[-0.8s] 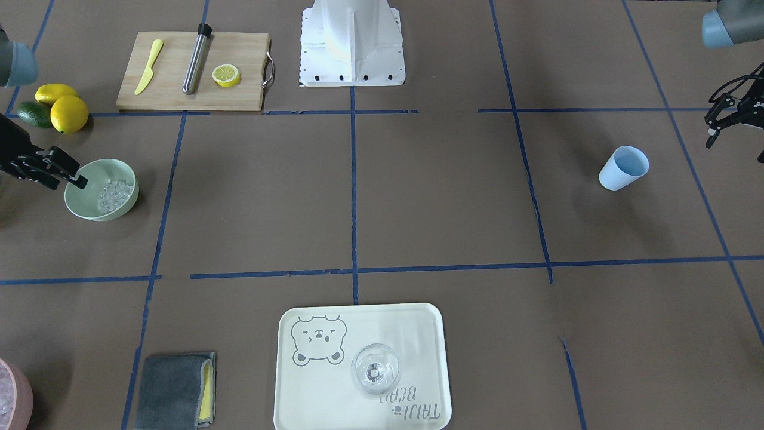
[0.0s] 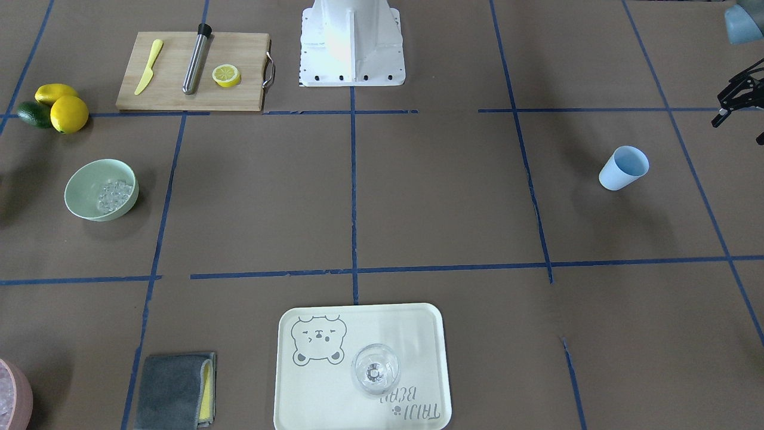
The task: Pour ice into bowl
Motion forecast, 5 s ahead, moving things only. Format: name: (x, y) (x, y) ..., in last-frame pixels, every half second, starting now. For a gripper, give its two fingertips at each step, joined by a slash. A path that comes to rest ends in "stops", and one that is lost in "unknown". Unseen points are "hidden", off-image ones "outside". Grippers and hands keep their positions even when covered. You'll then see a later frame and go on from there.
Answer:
robot's left gripper: (761, 143)/(718, 127) outside/(747, 129) outside outside outside outside outside outside outside stops

